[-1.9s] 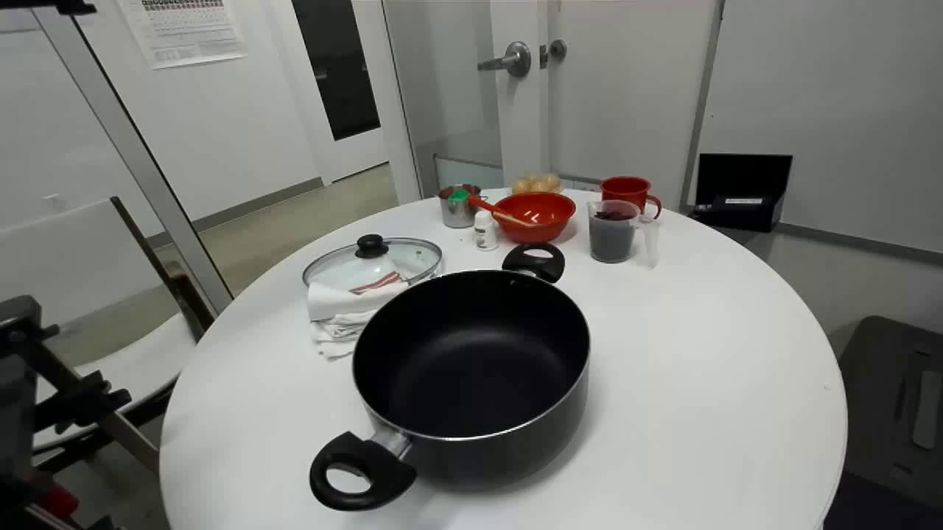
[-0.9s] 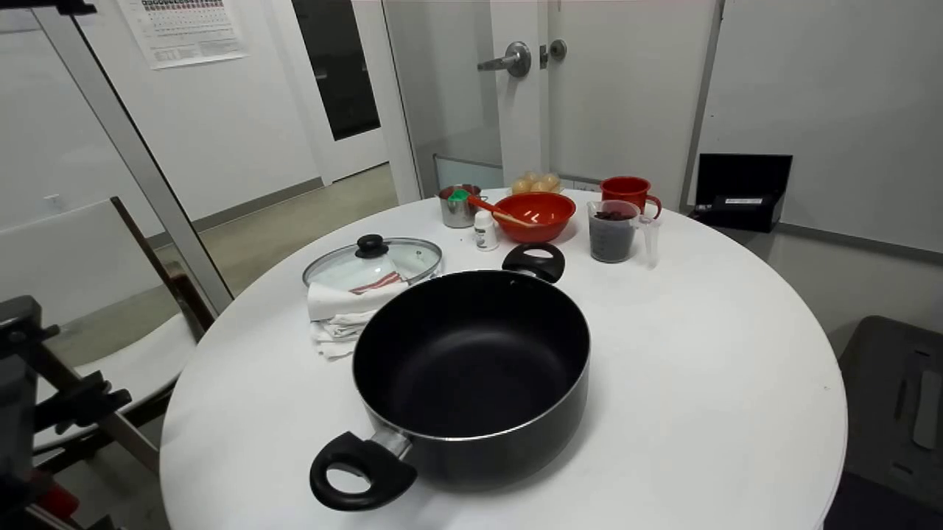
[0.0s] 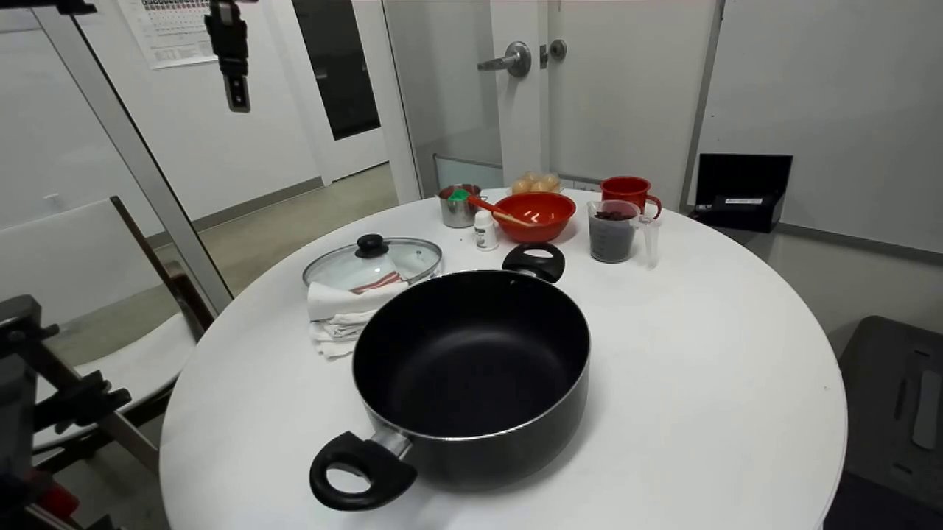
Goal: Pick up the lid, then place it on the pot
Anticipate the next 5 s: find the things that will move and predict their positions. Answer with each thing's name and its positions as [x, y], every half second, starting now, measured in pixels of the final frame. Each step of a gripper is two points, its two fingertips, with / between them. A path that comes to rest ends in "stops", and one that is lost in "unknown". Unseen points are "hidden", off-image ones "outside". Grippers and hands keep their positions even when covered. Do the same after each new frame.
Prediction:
glass lid with black knob: [373, 265] [373, 265] [373, 265] [373, 265] [373, 265] [373, 265] [374, 265] [371, 264] [365, 262] [359, 256] [363, 239]
gripper: [243, 111]/[240, 104] [310, 160]/[299, 154] [350, 189]/[336, 182] [376, 214]/[361, 205] [383, 235]/[368, 226] [378, 244]/[363, 235] [378, 250]/[368, 244] [377, 249]/[369, 245] [373, 247]/[365, 242] [363, 238]/[355, 234] [362, 216]/[355, 213]

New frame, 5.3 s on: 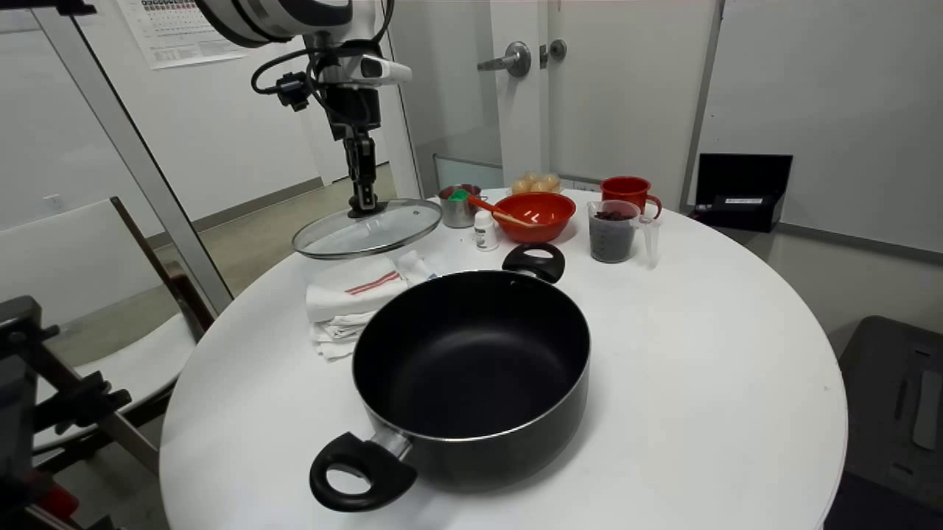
glass lid with black knob: [367, 228] [382, 233] [397, 238] [412, 244] [428, 251] [443, 260] [453, 281] [460, 297] [464, 313] [463, 330] [465, 343]
gripper: [369, 208]/[364, 204] [387, 210]/[385, 203] [398, 219]/[400, 208] [402, 223]/[406, 210] [415, 232]/[423, 216] [434, 240]/[445, 223] [441, 261]/[457, 242] [446, 278]/[465, 257] [451, 287]/[473, 265] [446, 305]/[470, 282] [446, 318]/[473, 294]

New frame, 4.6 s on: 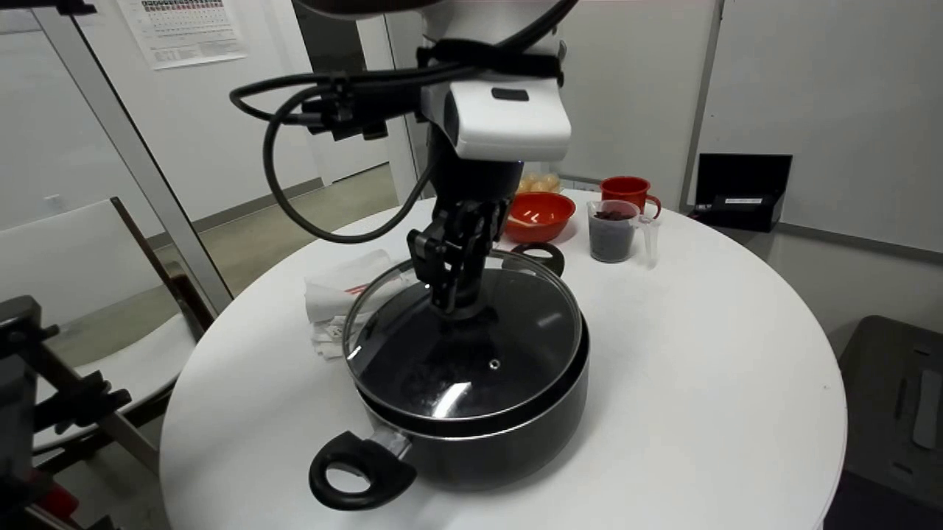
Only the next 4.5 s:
glass lid with black knob: [461, 334] [466, 344] [466, 342] [469, 342] [471, 344] [470, 350] stops
gripper: [444, 309]/[469, 286] [447, 318]/[474, 294] [446, 316]/[474, 292] [445, 313]/[473, 290] [449, 316]/[478, 294] [446, 323]/[477, 301] [444, 325]/[482, 298] [434, 314]/[493, 272] [414, 302]/[474, 259] unknown

